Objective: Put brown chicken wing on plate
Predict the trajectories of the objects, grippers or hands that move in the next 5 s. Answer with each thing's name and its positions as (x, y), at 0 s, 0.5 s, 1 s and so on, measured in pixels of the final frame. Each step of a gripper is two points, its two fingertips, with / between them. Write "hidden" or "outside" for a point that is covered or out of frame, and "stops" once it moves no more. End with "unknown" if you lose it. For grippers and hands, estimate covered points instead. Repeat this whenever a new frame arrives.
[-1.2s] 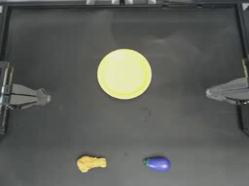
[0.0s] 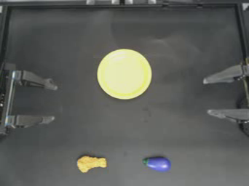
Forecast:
brown chicken wing: (91, 163) (91, 163) (91, 163) (91, 163) (91, 163) (91, 163) hidden (97, 164) (103, 126) (109, 90) (118, 73)
left gripper: (57, 88)/(54, 118) (67, 105)/(64, 134) (73, 125)/(69, 154) (81, 139)/(77, 168) (87, 147)/(83, 175) (89, 149)/(86, 176) (89, 153)/(86, 173) (90, 157)/(88, 170) (98, 119)/(96, 134) (104, 83)/(103, 97) (114, 67)/(114, 81)

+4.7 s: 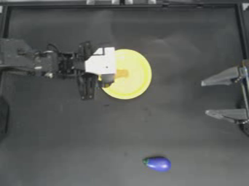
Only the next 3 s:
brown chicken wing: (112, 75) (122, 72) (125, 71) (124, 73) stops
left gripper: (107, 68)/(106, 83) (120, 65)/(120, 80) (122, 66)/(122, 79) (122, 67)/(122, 80) (123, 60)/(123, 84) (123, 58)/(123, 82) (124, 46)/(124, 71)

